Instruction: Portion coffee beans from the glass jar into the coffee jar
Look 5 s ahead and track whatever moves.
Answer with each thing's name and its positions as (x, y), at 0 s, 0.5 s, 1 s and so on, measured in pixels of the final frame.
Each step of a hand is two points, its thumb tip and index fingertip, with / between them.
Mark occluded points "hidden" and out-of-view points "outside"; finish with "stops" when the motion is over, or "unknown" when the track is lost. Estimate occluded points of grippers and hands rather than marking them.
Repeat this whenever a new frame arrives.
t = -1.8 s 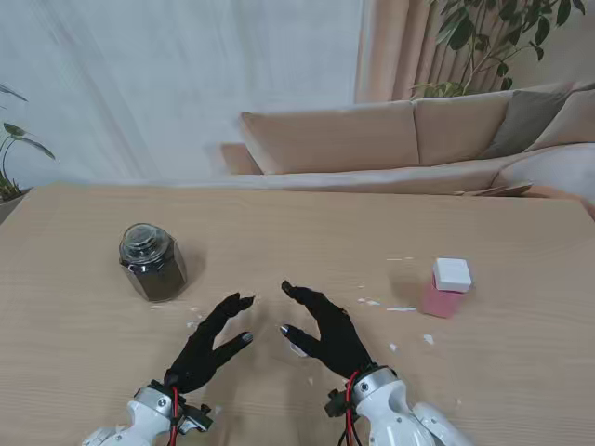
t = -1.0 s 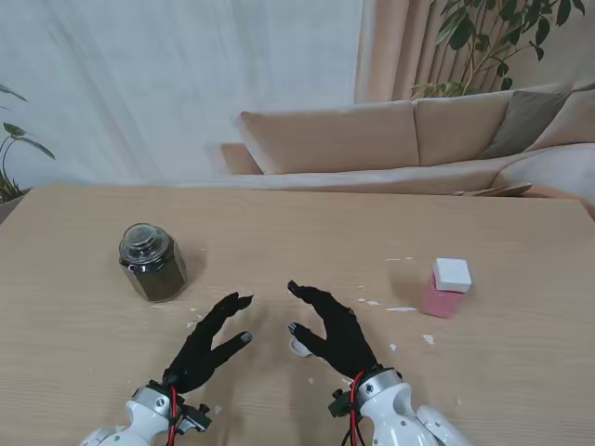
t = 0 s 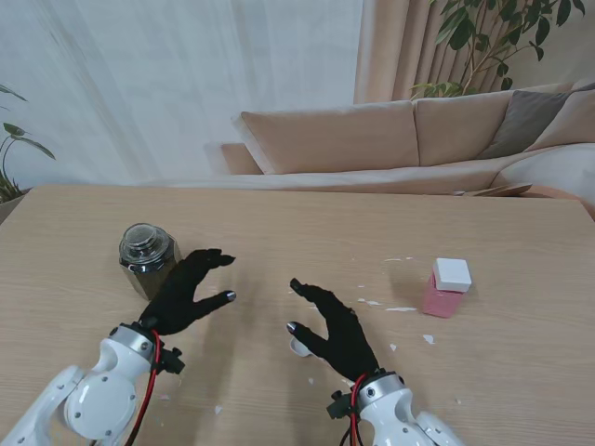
glass jar of coffee beans: (153, 266) (153, 266) (153, 266) (154, 266) (159, 266) (179, 269) (214, 274) (243, 277) (253, 274) stops
clear glass lid: (143, 242) (143, 242) (143, 242) (145, 242) (151, 243) (173, 246) (211, 252) (242, 254) (252, 251) stops
left hand: (233, 295)/(233, 258) (197, 273)/(197, 234) (168, 255)/(166, 214) (166, 254)/(165, 218) (169, 255)/(169, 222) (190, 260)/(192, 227) (226, 269)/(231, 235) (258, 274)/(263, 239) (269, 271)/(273, 236) (267, 275)/(274, 234) (257, 270)/(270, 233)

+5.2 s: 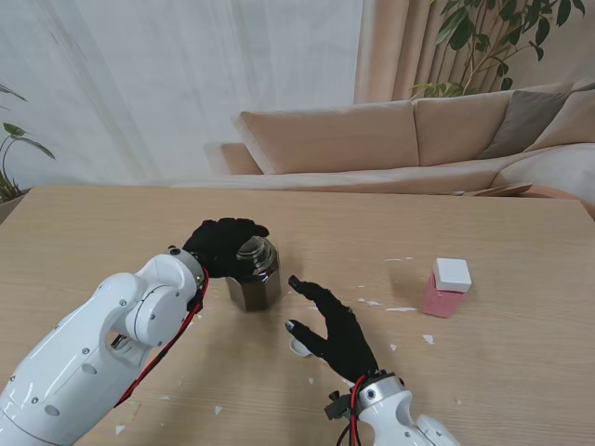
clear glass lid: (252, 251) (252, 251) (252, 251) (250, 252) (250, 250) (246, 243) (213, 242) (184, 247) (165, 265) (164, 280) (165, 283)
left hand: (253, 267)/(268, 232) (253, 265)/(270, 235) (256, 262)/(270, 239) (255, 263)/(269, 242) (255, 262)/(270, 241) (249, 256)/(265, 233) (217, 253)/(230, 229) (191, 257)/(200, 233) (175, 275)/(181, 252) (174, 288)/(178, 267) (172, 290)/(178, 269)

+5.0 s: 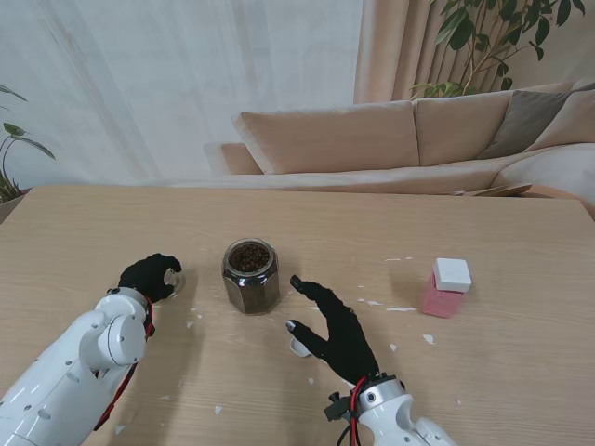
pink square jar: (444, 294) (444, 294) (444, 294) (444, 294) (444, 294) (444, 294) (444, 294) (444, 294) (446, 291) (413, 279) (333, 277)
white square cap: (452, 275) (452, 275) (452, 275) (452, 275) (452, 275) (452, 275) (452, 275) (452, 275) (453, 273) (424, 263) (351, 264)
left hand: (172, 290)/(178, 269) (183, 290)/(187, 264) (195, 290)/(195, 258) (202, 305)/(205, 266) (207, 334)/(217, 292) (218, 351)/(227, 308) (216, 355)/(227, 309) (216, 355)/(226, 309) (216, 354)/(225, 309) (217, 356)/(228, 310) (232, 343)/(240, 296)
right hand: (288, 323)/(292, 279) (302, 316)/(306, 272) (316, 309)/(320, 266) (351, 297)/(355, 255) (405, 290)/(410, 251) (434, 281)/(439, 249) (428, 282)/(432, 249) (431, 288)/(430, 255) (434, 288)/(430, 256) (410, 281)/(403, 244) (340, 284)/(326, 242)

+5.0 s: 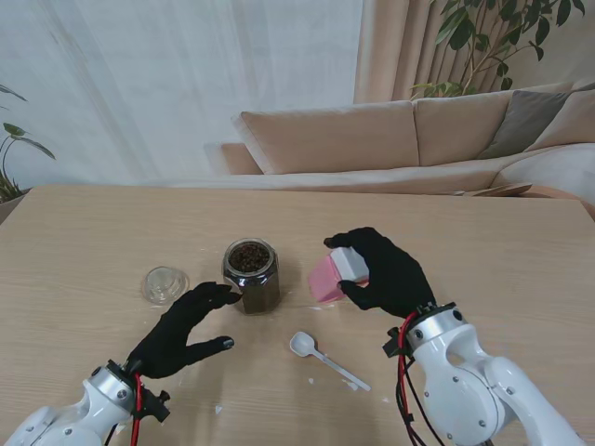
pink square jar: (333, 277) (283, 268) (261, 272) (247, 276) (246, 277) (245, 278) (246, 279) stops
white square cap: (351, 264) (303, 254) (282, 257) (267, 262) (263, 264) (261, 267) (263, 267) stops
left hand: (232, 343)/(240, 296) (260, 318)/(259, 248) (263, 311)/(255, 239) (262, 297)/(248, 231) (263, 294)/(243, 243) (259, 298)/(244, 249) (261, 303)/(243, 252) (264, 309)/(242, 256) stops
right hand: (340, 284)/(326, 242) (295, 274)/(278, 230) (274, 279)/(257, 235) (258, 283)/(240, 239) (256, 285)/(236, 241) (244, 297)/(232, 238) (255, 294)/(242, 238) (271, 291)/(251, 244) (286, 282)/(243, 254) (274, 296)/(258, 229) (269, 288)/(278, 237)

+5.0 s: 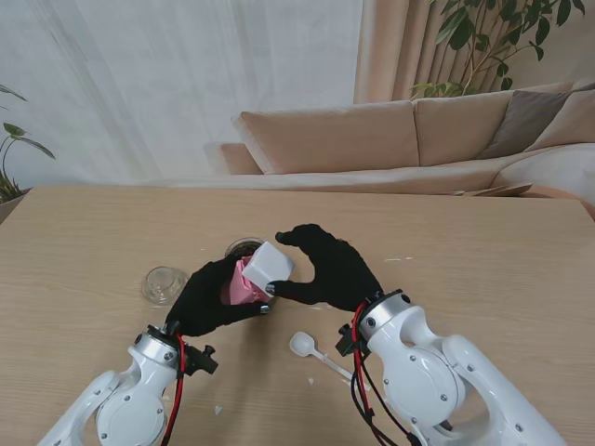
right hand: (269, 288)/(278, 237) (280, 288)/(258, 245) (273, 292)/(268, 232) (266, 286)/(274, 246) (280, 287)/(259, 247) (282, 288)/(257, 246) (266, 286)/(272, 244) (270, 291)/(261, 244) (291, 284)/(250, 249) (290, 285)/(252, 245) (275, 295)/(266, 222)

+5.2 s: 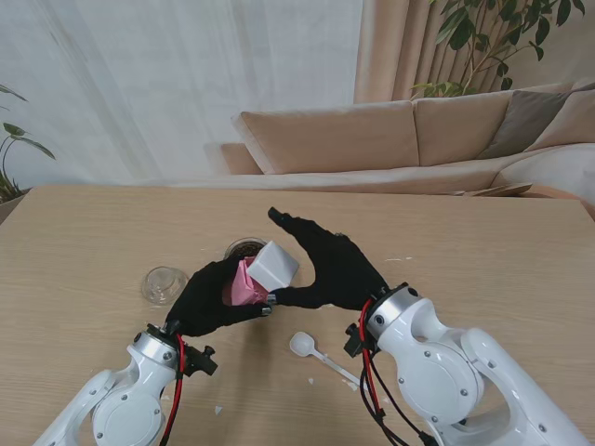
pink square jar: (253, 282) (253, 282) (253, 281) (253, 281) (252, 283) (249, 288) (246, 292) (241, 294) (236, 296) (222, 304) (211, 311)
white square cap: (272, 267) (273, 267) (274, 266) (280, 264) (325, 269) (397, 301) (432, 337) (434, 344) (436, 351) stops
left hand: (270, 310)/(244, 257) (269, 311)/(244, 257) (268, 311)/(243, 257) (267, 310)/(242, 256) (265, 313)/(238, 259) (260, 320)/(233, 265) (258, 324)/(230, 268) (253, 325)/(227, 270) (249, 326)/(224, 272) (236, 332)/(210, 281) (224, 335)/(193, 290)
right hand: (270, 298)/(271, 213) (264, 291)/(274, 244) (272, 291)/(264, 243) (282, 289)/(263, 240) (324, 295)/(308, 245) (397, 323)/(383, 280) (431, 355)/(419, 318) (425, 358)/(415, 313) (420, 360)/(412, 308) (387, 353)/(383, 305) (340, 342)/(340, 309)

